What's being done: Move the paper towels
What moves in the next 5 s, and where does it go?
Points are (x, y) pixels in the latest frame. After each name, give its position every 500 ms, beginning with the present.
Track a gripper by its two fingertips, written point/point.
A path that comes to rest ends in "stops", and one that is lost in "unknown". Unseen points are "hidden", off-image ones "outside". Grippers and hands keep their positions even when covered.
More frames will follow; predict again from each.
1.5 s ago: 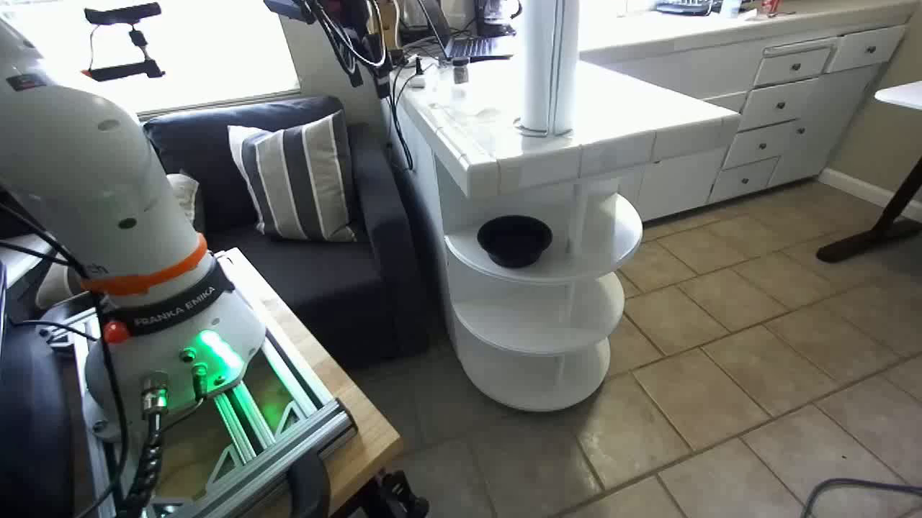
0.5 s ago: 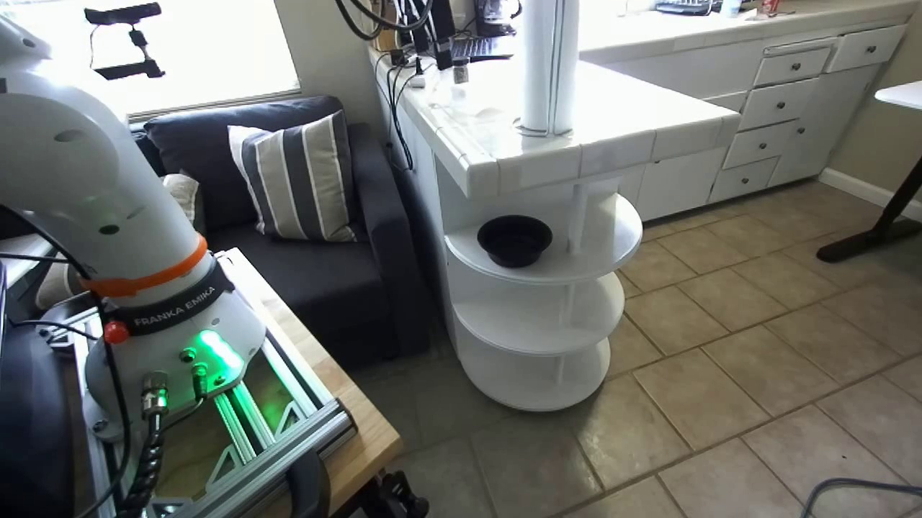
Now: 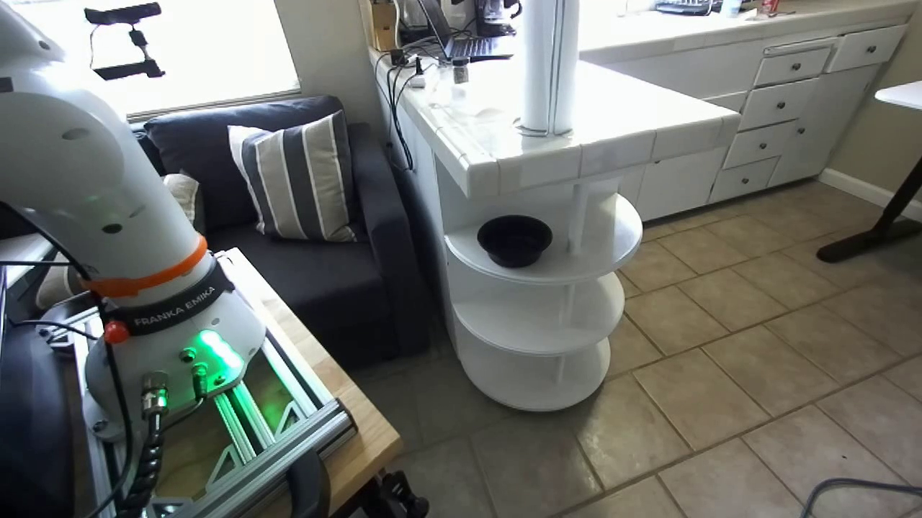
robot gripper: outside outside outside outside outside (546, 17)/(594, 12) (554, 22)/(584, 20) stops

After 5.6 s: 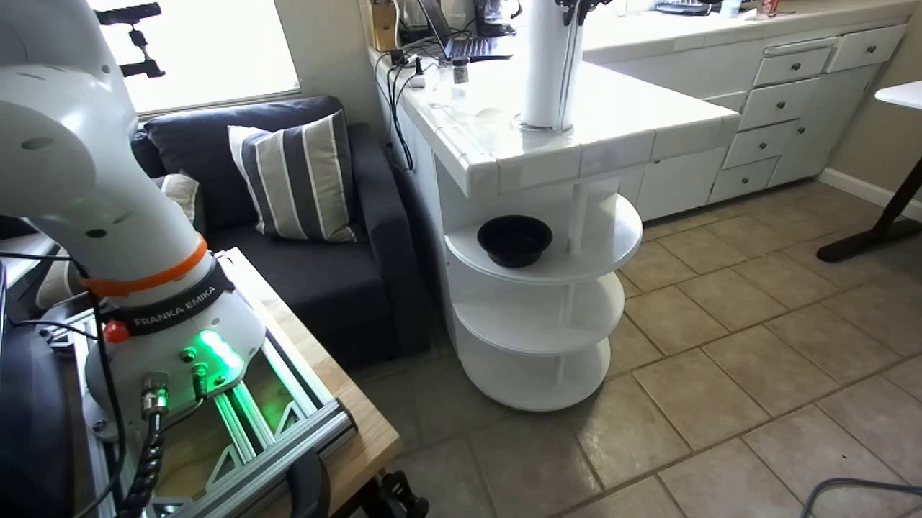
robot gripper: (566, 24)/(581, 24) (549, 30)/(585, 29) outside outside outside (546, 7)/(596, 13) (547, 3)/(596, 6) (554, 5)/(598, 8) (563, 11)/(601, 14) (572, 16)/(603, 19) (575, 16)/(598, 19)

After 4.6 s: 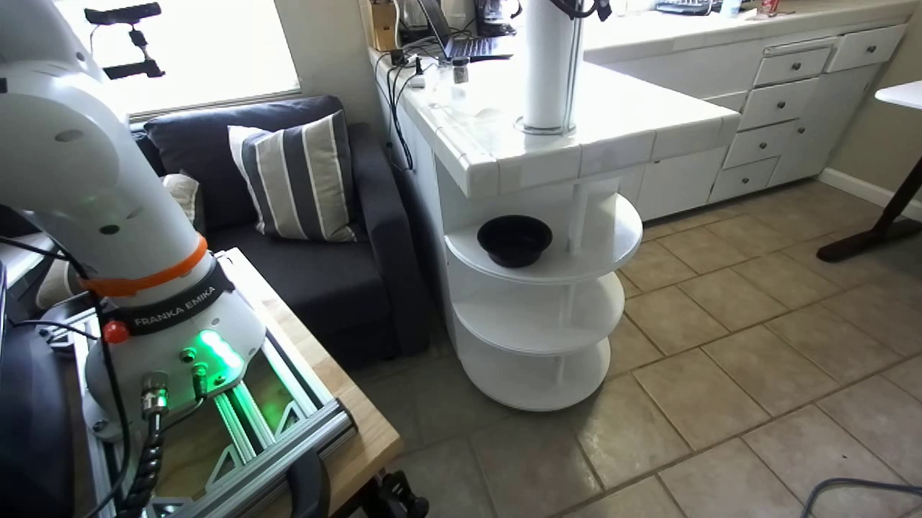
paper towel roll in metal holder: (552, 62) (552, 62) (552, 62) (558, 55) (581, 29) (620, 19) (648, 24) (658, 38) (663, 45) stops
robot gripper: (573, 17)/(604, 20) (575, 16)/(596, 19) (576, 14)/(589, 17) (576, 13)/(589, 16) outside outside outside (689, 1)/(702, 4) (691, 9)/(704, 13) stops

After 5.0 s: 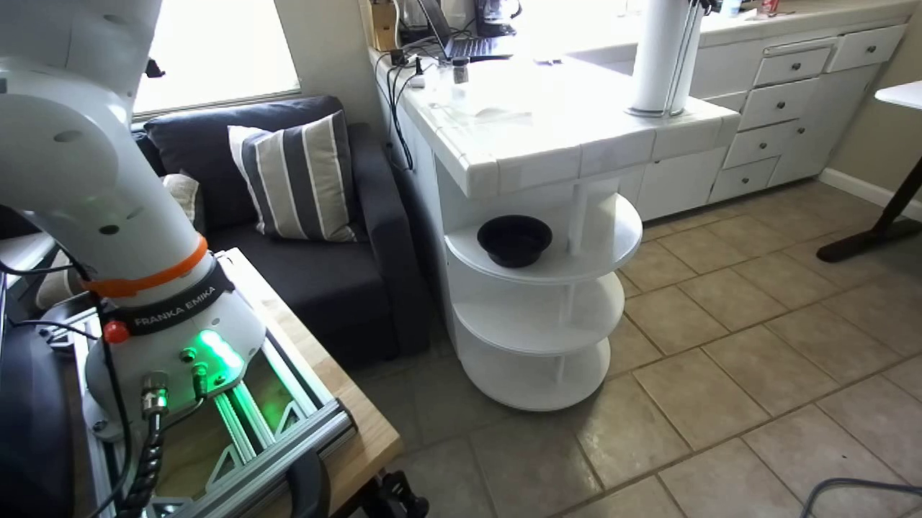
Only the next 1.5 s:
robot gripper: (693, 11)/(707, 14) (682, 10)/(705, 16) (667, 22)/(706, 14) outside

